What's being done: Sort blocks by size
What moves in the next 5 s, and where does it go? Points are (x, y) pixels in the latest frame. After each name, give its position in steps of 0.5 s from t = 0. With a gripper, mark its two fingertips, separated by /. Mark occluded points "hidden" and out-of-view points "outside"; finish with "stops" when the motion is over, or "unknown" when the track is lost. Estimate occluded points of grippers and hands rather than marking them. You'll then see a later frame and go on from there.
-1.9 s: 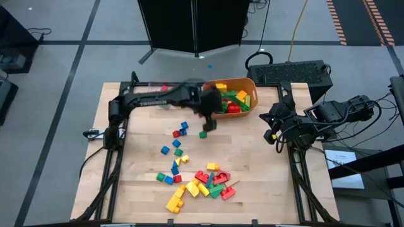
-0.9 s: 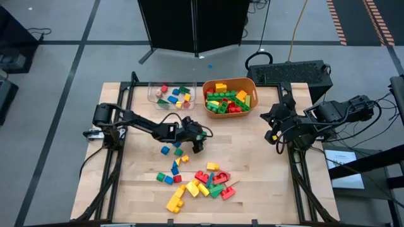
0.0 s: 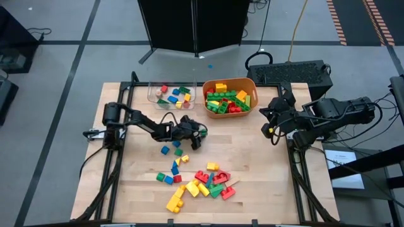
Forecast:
small green cube: (203, 132) (206, 131) (207, 128) (197, 115) (180, 98) (170, 89) (169, 91) (169, 92) (169, 92) (169, 92) hidden
small blue cube: hidden hidden hidden hidden hidden (183, 132) (183, 132) (184, 132) (186, 132) (180, 114) (167, 91)
robot's left gripper: (201, 125)/(206, 136) (205, 130)/(208, 137) (209, 130)/(211, 134) (191, 92)/(195, 95) (172, 79)/(179, 85) (185, 100)/(192, 111) (181, 122)/(189, 133) (181, 125)/(190, 135) (183, 131)/(186, 133) (188, 127)/(191, 129) (171, 89)/(176, 91)

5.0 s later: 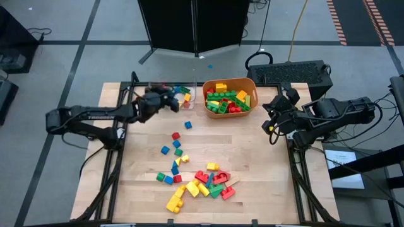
small blue cube: (188, 125) (188, 125) (188, 125) (189, 125) (191, 124) (192, 124) (181, 105) (170, 86) hidden (159, 103) (159, 103)
robot's left gripper: (171, 89)/(176, 91) (165, 81)/(175, 88) (186, 106)/(192, 118) (188, 116)/(194, 127) (185, 124)/(191, 131) (190, 125)/(193, 128) (180, 91)/(184, 94) (168, 81)/(177, 86) (181, 110)/(186, 120) (173, 126)/(179, 135) (173, 126)/(179, 135)

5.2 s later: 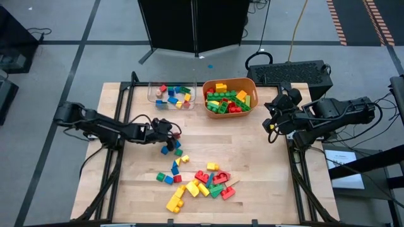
small red cube: (175, 136) (177, 136) (179, 136) (179, 113) (164, 91) hidden (165, 94) stops
small blue cube: (165, 150) (165, 150) (165, 150) (165, 150) (165, 150) (165, 150) (165, 150) (165, 150) (165, 150) (166, 144) (168, 135)
robot's left gripper: (172, 128)/(179, 137) (175, 132)/(181, 140) (178, 135)/(181, 138) (183, 111)/(186, 115) (163, 86)/(169, 89) (177, 103)/(183, 111) (165, 131)/(173, 137) (161, 143)/(170, 149) (163, 143)/(172, 148) (167, 147)/(171, 149) (170, 134)/(174, 136)

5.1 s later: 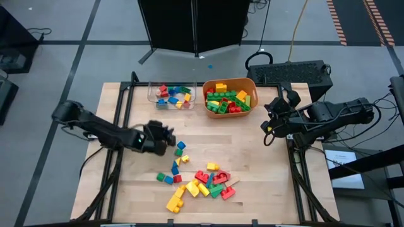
small blue cube: (168, 134) (158, 96) (161, 97) hidden hidden (162, 99) (162, 99) (162, 99) (162, 99) hidden hidden
small blue cube: (181, 145) (181, 145) (181, 145) (181, 145) (181, 145) (182, 145) (185, 144) (187, 144) (187, 135) (183, 114) (179, 92)
robot's left gripper: (169, 127)/(173, 129) (160, 86)/(165, 87) (163, 81)/(168, 84) (181, 88)/(185, 98) (183, 125)/(184, 137) (183, 138)/(179, 149) (186, 139)/(181, 150) (191, 138)/(187, 149) (191, 144)/(189, 150) (190, 137)/(189, 142) (181, 91)/(184, 95)

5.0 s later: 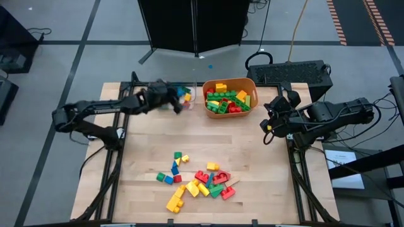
small blue cube: (179, 92) (169, 90) hidden (166, 98) stops
small yellow block: (185, 159) (185, 159) (185, 159) (185, 159) (185, 159) hidden hidden hidden hidden hidden (181, 96)
robot's left gripper: (181, 91)/(184, 95) (171, 81)/(176, 87) (185, 91)/(189, 102) (182, 134)/(186, 146) (186, 148)/(191, 160) (185, 155)/(189, 163) (191, 152)/(192, 154) (180, 90)/(182, 91) (169, 83)/(172, 87) (182, 102)/(184, 111) (184, 141)/(183, 151)

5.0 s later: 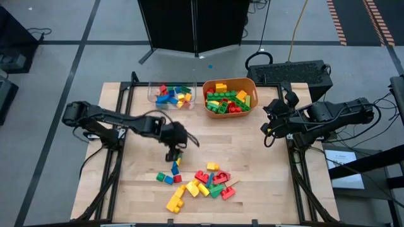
small green cube: (178, 155) (178, 155) (179, 155) (185, 156) hidden hidden hidden hidden (180, 84) (170, 98) (170, 98)
small yellow block: (177, 161) (177, 161) (179, 162) (184, 166) stops
robot's left gripper: (184, 141)/(183, 151) (176, 144)/(178, 154) (178, 149)/(179, 159) (182, 150)/(183, 159) (188, 149)/(190, 159) (188, 153)/(188, 161) (190, 152)/(191, 157) (197, 122)/(199, 127) (179, 83)/(183, 86) (176, 83)/(184, 92) (188, 134)/(187, 147)

